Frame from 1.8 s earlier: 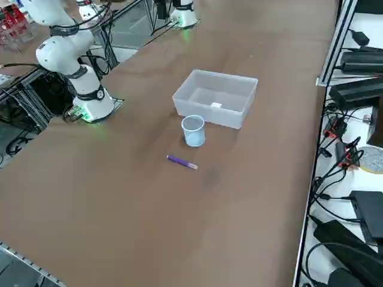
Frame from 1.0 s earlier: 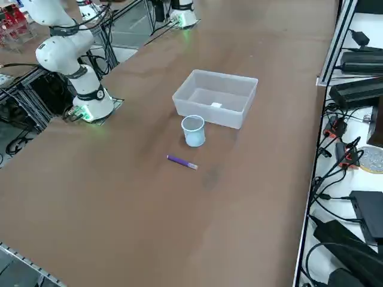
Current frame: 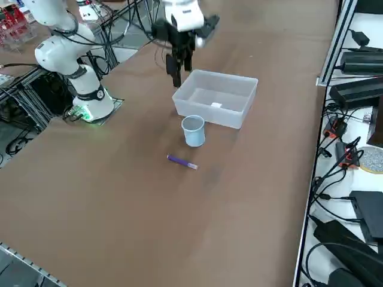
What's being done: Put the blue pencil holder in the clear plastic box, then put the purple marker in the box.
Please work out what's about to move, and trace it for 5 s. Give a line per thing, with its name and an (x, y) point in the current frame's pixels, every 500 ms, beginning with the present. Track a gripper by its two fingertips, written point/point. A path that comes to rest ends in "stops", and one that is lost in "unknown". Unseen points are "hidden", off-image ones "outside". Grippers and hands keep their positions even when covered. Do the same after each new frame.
blue pencil holder: (193, 131) (193, 131) (193, 131) (193, 131) (193, 131) (193, 131) (193, 131) (197, 110) (203, 88) (209, 85) (215, 82)
gripper: (177, 87)/(188, 71) (181, 109)/(191, 94) (187, 123)/(195, 108) (188, 134)/(195, 120) (186, 138)/(193, 125) (186, 139)/(191, 131) (188, 136)/(189, 135) (185, 124)/(186, 123) (198, 87)/(199, 85) (207, 72)/(208, 71) (213, 80)/(213, 79)

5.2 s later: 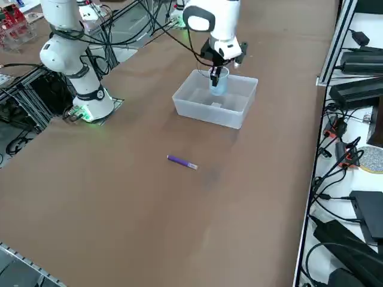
blue pencil holder: (218, 81) (220, 84) (222, 88) (223, 90) stops
gripper: (215, 85)/(215, 84) (217, 90)/(217, 89) (219, 93)/(219, 92) (219, 94)/(220, 93) (220, 94)/(220, 93) (220, 94)/(221, 92) (221, 96)/(224, 87) (218, 85)/(225, 71) (198, 99)/(208, 83) (188, 136)/(199, 123) (180, 157)/(191, 145)

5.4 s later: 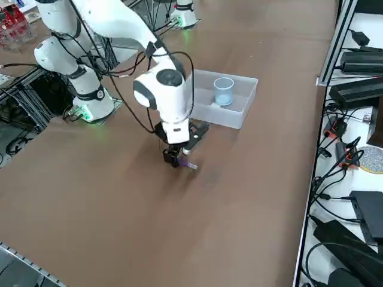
purple marker: (182, 162) (181, 163) (180, 165) (181, 161) (186, 151) (193, 134) (202, 108) (212, 83) hidden hidden hidden
gripper: (175, 166)/(186, 154) (173, 170)/(183, 160) (175, 169)/(180, 164) (177, 167)/(179, 164) (180, 162)/(182, 160) (191, 123)/(193, 121) (208, 85)/(210, 83) (210, 85)/(212, 83) (209, 93)/(210, 93) (209, 100)/(209, 100) (211, 99)/(212, 97)

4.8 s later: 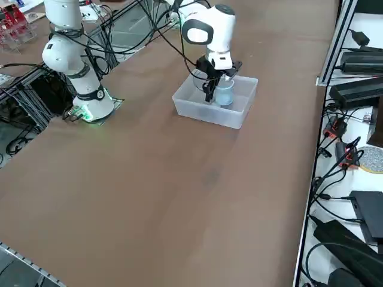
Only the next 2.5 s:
gripper: (209, 100)/(209, 100) (211, 90)/(216, 86) (208, 65)/(219, 54) (198, 50)/(207, 37) (186, 41)/(198, 28) (169, 44)/(184, 30)

